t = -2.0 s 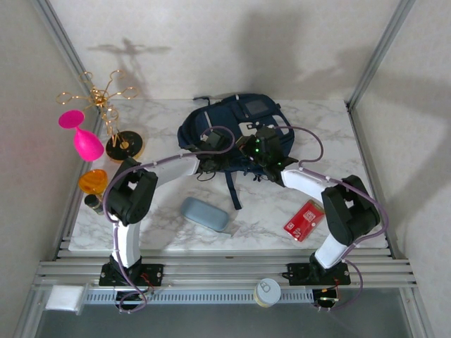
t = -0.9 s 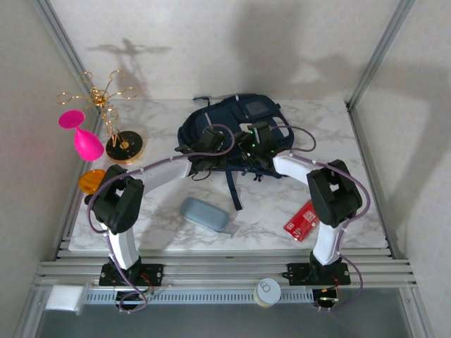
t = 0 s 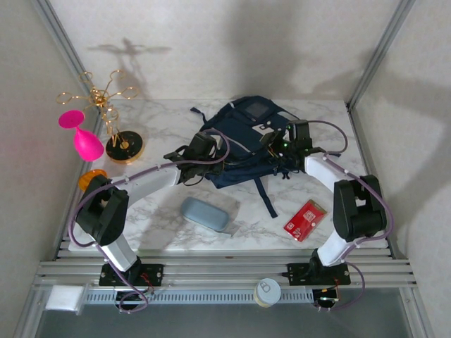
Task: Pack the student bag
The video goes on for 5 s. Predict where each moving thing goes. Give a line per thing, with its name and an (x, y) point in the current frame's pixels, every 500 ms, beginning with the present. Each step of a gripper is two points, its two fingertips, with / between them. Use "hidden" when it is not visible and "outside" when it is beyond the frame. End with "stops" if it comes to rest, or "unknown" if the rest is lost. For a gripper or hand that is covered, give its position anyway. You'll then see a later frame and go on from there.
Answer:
navy blue backpack: (252, 141) (252, 141) (243, 138) (238, 143) (239, 144) (235, 144) (228, 146) (230, 144) stops
robot's left gripper: (220, 163)/(221, 164) (222, 161)/(223, 161) (216, 159)/(216, 159) (200, 165)/(201, 165) (206, 166)/(207, 166) (201, 163)/(201, 163) (192, 157)/(192, 157) (194, 149)/(194, 149) (174, 152)/(184, 149) (178, 204)/(188, 198) (183, 217)/(190, 212)
robot's right gripper: (262, 142)/(268, 148) (236, 148)/(246, 160) (232, 142)/(234, 144) (245, 140)/(247, 142) (234, 150)/(245, 160) (224, 142)/(225, 143) (237, 143)/(238, 144) (240, 140)/(242, 141) (242, 141)/(252, 145) (229, 198)/(246, 196) (209, 214)/(226, 213)

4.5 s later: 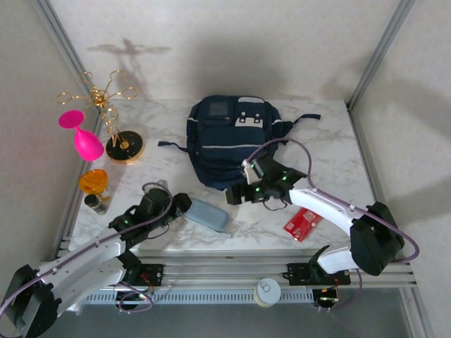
navy blue backpack: (232, 142) (232, 142) (232, 142) (232, 142) (232, 142) (232, 142) (238, 142) (242, 142) (242, 142) (242, 138) (242, 137)
light blue pencil case: (205, 214) (204, 215) (204, 215) (203, 214) (219, 188) (252, 167) (290, 160) (303, 159) (308, 155) (308, 154) (304, 154)
robot's left gripper: (178, 205)/(188, 198) (183, 217)/(190, 212) (185, 214)/(189, 210) (183, 215)/(190, 209) (180, 188)/(195, 180) (182, 159)/(199, 151) (214, 172)/(225, 168) (224, 145)/(239, 147) (238, 153)/(250, 168) (246, 146)/(253, 157) (250, 139)/(250, 139)
robot's right gripper: (229, 199)/(246, 197) (209, 214)/(226, 213) (209, 220)/(219, 219) (210, 219)/(212, 219) (220, 198)/(222, 198) (262, 174)/(263, 174) (293, 169)/(294, 170) (303, 167)/(304, 168) (307, 163)/(308, 165) (308, 162)/(309, 164) (303, 163)/(304, 164)

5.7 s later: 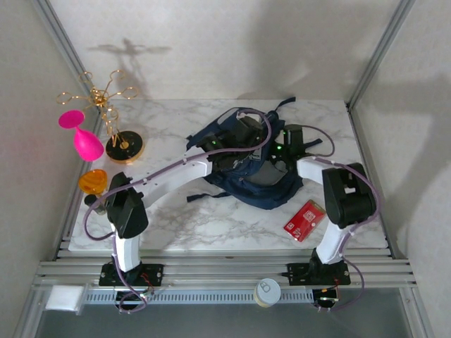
robot's left gripper: (256, 142)/(256, 142) (251, 134)/(251, 134) (250, 137)/(250, 137) (242, 157)/(255, 157) (207, 165)/(222, 160) (213, 165)/(225, 159) (215, 169)/(226, 163) (223, 175)/(234, 169) stops
robot's right gripper: (253, 144)/(255, 147) (261, 143)/(264, 146) (252, 145)/(253, 146) (294, 147)/(300, 152) (242, 193)/(255, 194) (234, 196)/(246, 197) (236, 193)/(247, 196) (262, 177)/(273, 180) (250, 189)/(260, 191) (264, 188)/(273, 190) (249, 187)/(259, 188)

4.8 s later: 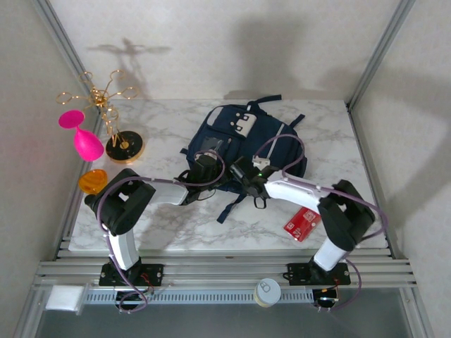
navy blue backpack: (247, 151) (247, 151) (247, 151) (246, 150) (245, 149) (243, 149) (243, 149) (235, 150) (233, 150) (229, 152) (221, 158)
robot's left gripper: (224, 175)/(235, 168) (223, 175)/(235, 168) (223, 175)/(235, 168) (220, 171)/(232, 164) (214, 165)/(225, 158) (238, 177)/(244, 169) (239, 170)/(239, 170) (208, 165)/(213, 160) (225, 178)/(231, 169) (214, 173)/(214, 173) (190, 175)/(198, 166)
robot's right gripper: (253, 186)/(261, 187) (255, 186)/(262, 187) (258, 187)/(265, 188) (260, 187)/(261, 187) (259, 185)/(260, 185) (253, 185)/(254, 185) (256, 184)/(257, 184) (243, 182)/(243, 182) (241, 186)/(242, 185) (253, 184)/(254, 183) (239, 187)/(240, 187)

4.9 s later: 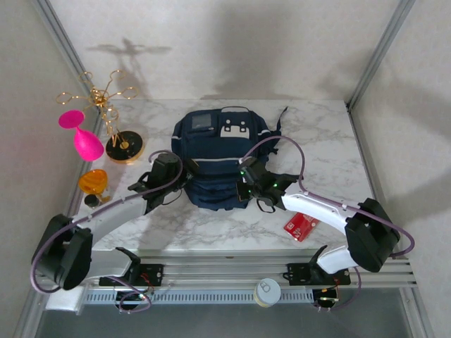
navy blue backpack: (221, 158) (221, 158) (217, 158) (212, 158) stops
robot's left gripper: (187, 173)/(195, 165) (215, 185)/(221, 174) (213, 177)/(213, 177) (187, 172)/(187, 172) (183, 171)/(183, 171) (168, 171)/(175, 166) (170, 165)/(177, 159) (173, 168)/(179, 162) (171, 169)/(177, 163) (168, 174)/(173, 169) (165, 179)/(169, 175)
robot's right gripper: (240, 187)/(241, 186) (236, 187)/(237, 186) (239, 186)/(240, 186) (243, 173)/(244, 173) (244, 166)/(245, 166) (255, 159)/(266, 159) (226, 149)/(238, 150) (226, 151)/(237, 151) (241, 162)/(253, 159) (238, 167)/(250, 161) (240, 160)/(252, 154)

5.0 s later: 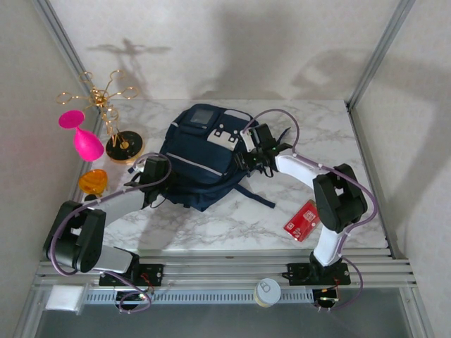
navy blue backpack: (210, 156) (210, 156) (210, 156) (210, 156) (210, 155) (215, 156) (223, 158) (230, 159) stops
robot's left gripper: (165, 179)/(169, 175) (166, 179)/(170, 175) (166, 179)/(171, 174) (171, 178)/(176, 172) (175, 176)/(180, 171) (191, 160)/(195, 156) (185, 131)/(195, 124) (205, 178)/(215, 173) (208, 178)/(217, 172) (211, 176)/(220, 168) (202, 176)/(212, 169)
robot's right gripper: (240, 160)/(252, 154) (238, 164)/(250, 158) (244, 149)/(257, 144) (223, 154)/(233, 153) (225, 155)/(230, 155) (238, 154)/(239, 154) (234, 157)/(234, 158) (231, 160)/(231, 160) stops

